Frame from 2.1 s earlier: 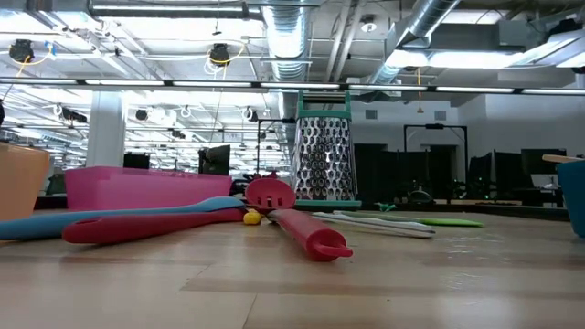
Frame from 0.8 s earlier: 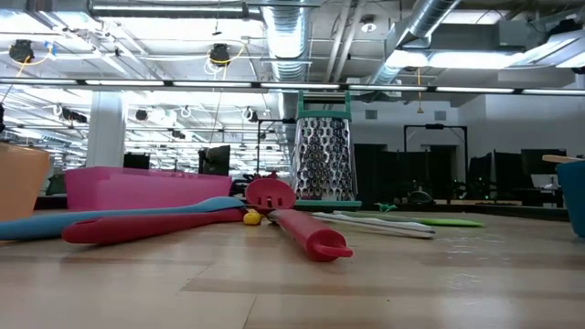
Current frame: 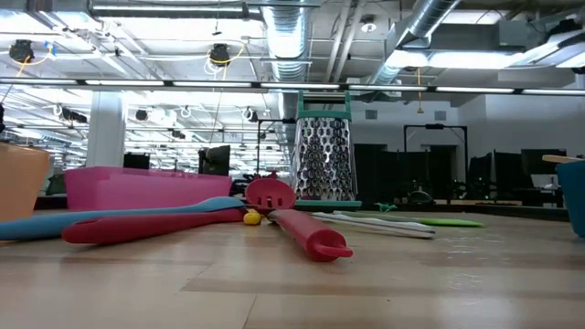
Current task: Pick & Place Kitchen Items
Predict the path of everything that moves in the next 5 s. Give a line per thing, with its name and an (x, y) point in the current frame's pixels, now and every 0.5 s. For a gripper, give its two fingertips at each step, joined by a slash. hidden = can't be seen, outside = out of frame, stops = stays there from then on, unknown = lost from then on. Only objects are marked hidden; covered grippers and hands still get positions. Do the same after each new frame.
robot's left gripper: outside outside outside outside outside outside outside outside outside (168, 11)/outside (157, 56)/(156, 35)
robot's right gripper: outside outside outside outside outside outside outside outside outside outside (366, 102)/(396, 128)

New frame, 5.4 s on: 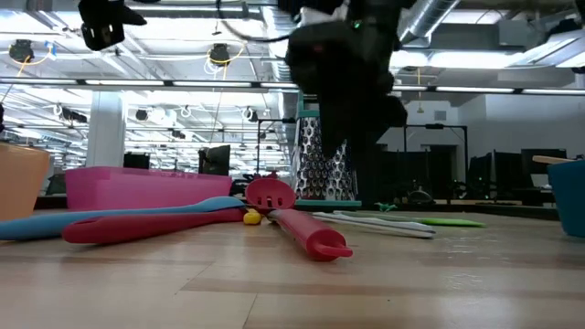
white tongs: (374, 224) (376, 223) (378, 223) (377, 97) hidden hidden hidden hidden hidden hidden hidden
robot's left gripper: (147, 22)/outside (146, 15)/outside (147, 15)/outside (150, 9)/outside outside outside outside outside outside outside outside
robot's right gripper: (331, 157)/(351, 170) (347, 218)/(363, 217) (355, 228)/(357, 228) (335, 105)/(337, 107) outside outside outside outside outside outside outside

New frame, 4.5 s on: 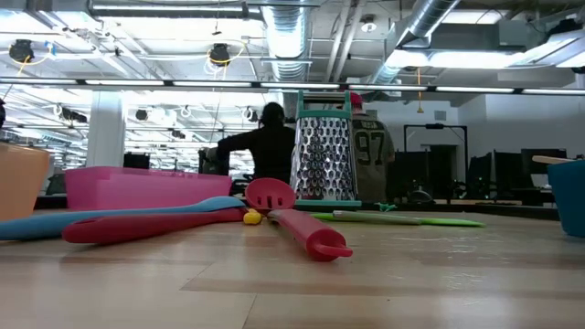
white tongs: hidden hidden hidden hidden (88, 26) (36, 57) (25, 73) (15, 98) (7, 105) (5, 123) (4, 136)
robot's left gripper: outside outside outside outside (60, 39)/(60, 39) outside outside outside outside outside outside

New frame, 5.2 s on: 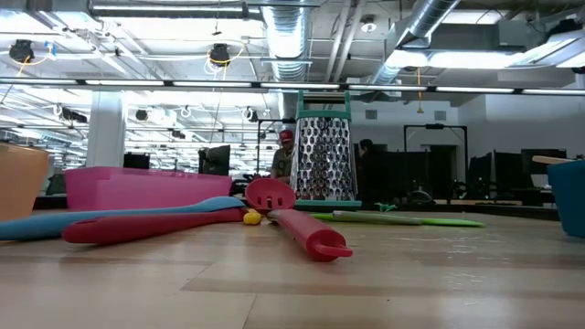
olive green utensil: (377, 218) (377, 218) (377, 218) (376, 218) (374, 218) (373, 218) (358, 150) (340, 67) (329, 16) hidden hidden
robot's right gripper: outside outside (359, 3)/(370, 22) (343, 120)/(343, 125) (301, 191)/(298, 189) (300, 218)/(300, 215) (302, 208)/(303, 208) (289, 81)/(291, 87) outside outside outside

